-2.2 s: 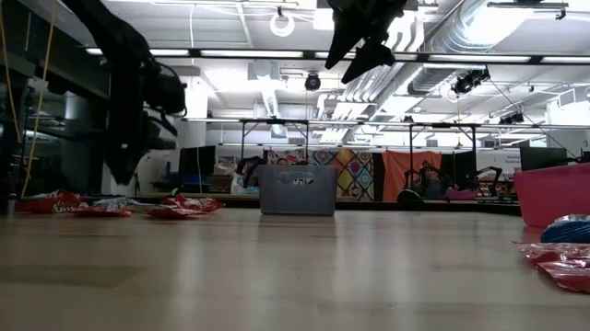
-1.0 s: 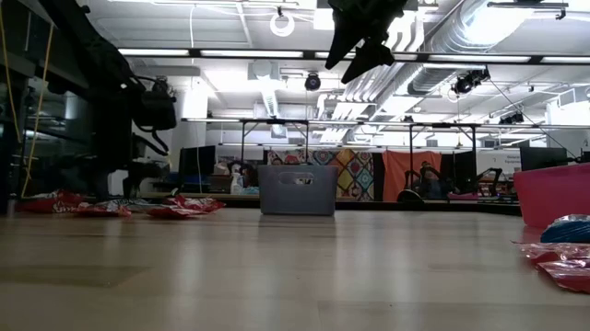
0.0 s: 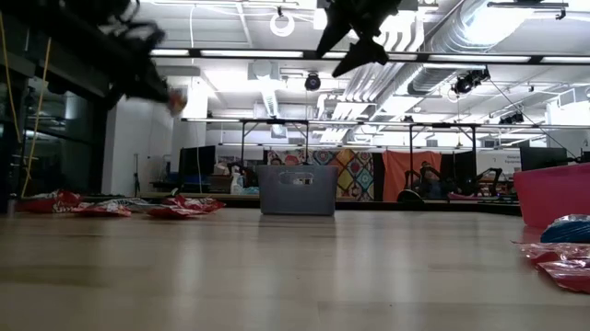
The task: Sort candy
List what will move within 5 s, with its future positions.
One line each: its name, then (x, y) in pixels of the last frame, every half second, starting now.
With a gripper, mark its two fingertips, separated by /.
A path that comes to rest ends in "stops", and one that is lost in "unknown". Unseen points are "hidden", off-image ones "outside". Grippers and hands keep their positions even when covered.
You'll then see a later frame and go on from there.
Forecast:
brown and yellow candy packet: (175, 101) (189, 12) hidden hidden hidden hidden hidden hidden hidden hidden hidden
robot's left gripper: (176, 101)/(176, 101) (186, 6)/(186, 6) outside outside outside outside outside outside (219, 0)/outside outside outside
robot's right gripper: (316, 58)/(333, 75) outside/(304, 26) outside outside outside outside outside outside outside outside (372, 8)/(372, 9)

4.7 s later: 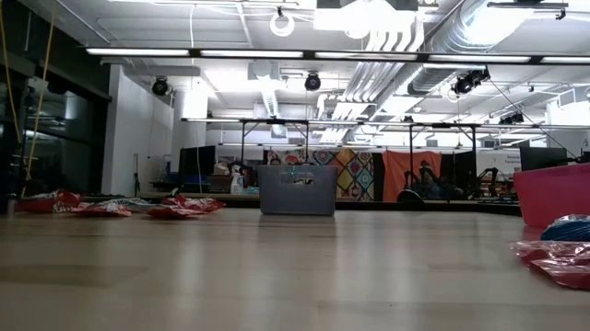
robot's left gripper: outside outside outside outside outside outside outside outside (114, 25)/outside (101, 173)/(120, 172) (109, 200)/(130, 199)
robot's right gripper: outside (322, 18)/(322, 18) outside outside outside (357, 40)/(372, 41) (430, 70)/(438, 65) (453, 60)/(468, 81) (427, 35)/(448, 70) (400, 55)/(430, 83) (395, 71)/(424, 94)

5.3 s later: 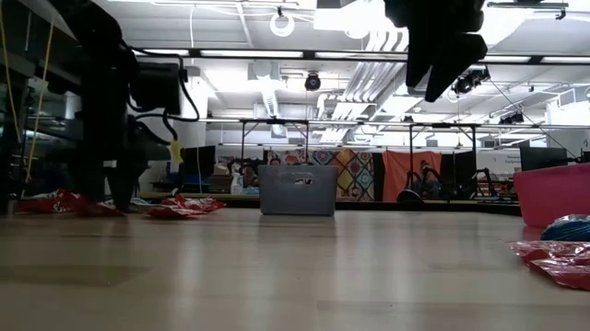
red candy packet: (98, 209) (153, 141) (238, 35) (263, 31) (278, 89) (293, 148) (298, 186) (297, 206) stops
red candy packet: (175, 212) (175, 212) (175, 212) (175, 212) (175, 212) (175, 212) (175, 212) (175, 212) (175, 212) (176, 210) (193, 166)
robot's left gripper: (102, 213)/(122, 214) (166, 159)/(167, 159) (273, 2)/(273, 2) outside (295, 92)/(295, 91) (300, 155)/(302, 155) (287, 137)/(299, 134) (231, 92)/(243, 83) (188, 166)/(197, 162) (173, 215)/(177, 218) (190, 181)/(190, 181)
robot's right gripper: (410, 87)/(428, 101) (417, 95)/(423, 99) outside/(387, 29) outside outside outside outside outside outside outside outside

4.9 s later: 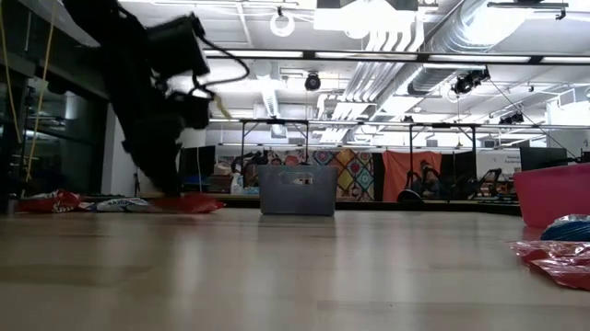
red candy packet: (181, 202) (242, 20) (256, 26) (281, 83) (297, 151) (300, 194) (301, 202) stops
shiny red candy packet: (559, 263) (559, 263) (559, 263) (559, 263) (559, 263) (559, 263) (559, 263) (559, 263) (534, 220) (493, 149) (397, 101)
robot's left gripper: (181, 200)/(181, 200) (243, 18)/(243, 18) (249, 5)/(249, 5) (289, 82)/(289, 82) (298, 149)/(300, 148) (293, 103)/(303, 93) outside outside stops
robot's right gripper: outside outside outside outside outside outside outside/(438, 12) outside/(536, 156) outside/(560, 255) (521, 173)/(514, 173) (391, 82)/(391, 82)

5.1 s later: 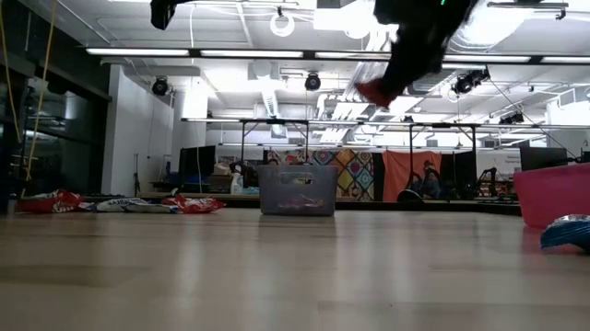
shiny red candy packet: (375, 92) (318, 71) (307, 110) (299, 196) stops
red and white candy packet: (199, 205) (199, 205) (199, 205) (199, 205) (199, 205) (199, 205) (199, 205) (199, 205) (199, 205) (221, 140) (264, 56)
robot's left gripper: outside outside outside outside outside outside (224, 9)/outside (191, 148)/(203, 145) (193, 206)/(203, 208) (210, 160)/(211, 160) (261, 34)/(261, 34)
robot's right gripper: (379, 100)/(379, 100) (321, 78)/(322, 79) (312, 102)/(315, 104) (300, 125)/(317, 133) (353, 68)/(364, 86) (412, 49)/(423, 77) (411, 48)/(422, 77) (409, 47)/(422, 76) (407, 48)/(422, 77) (405, 46)/(419, 75) (399, 44)/(413, 72)

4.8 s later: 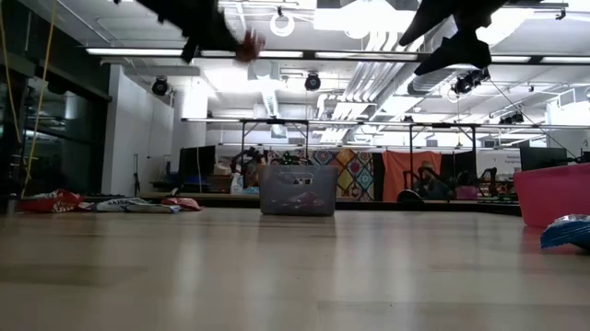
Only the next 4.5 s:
red and white candy packet: (249, 47) (287, 70) (304, 108) (293, 116) (300, 164) (307, 194) stops
robot's left gripper: (245, 55)/(245, 55) (282, 76)/(282, 76) (293, 116)/(300, 110) (280, 115)/(295, 102) (280, 117)/(296, 101) outside outside outside outside outside
robot's right gripper: (401, 46)/(415, 74) (397, 41)/(411, 69) (393, 38)/(407, 66) (392, 36)/(406, 65) (386, 28)/(400, 58) (379, 5)/(390, 40) outside/(385, 33) outside/(419, 1) outside outside

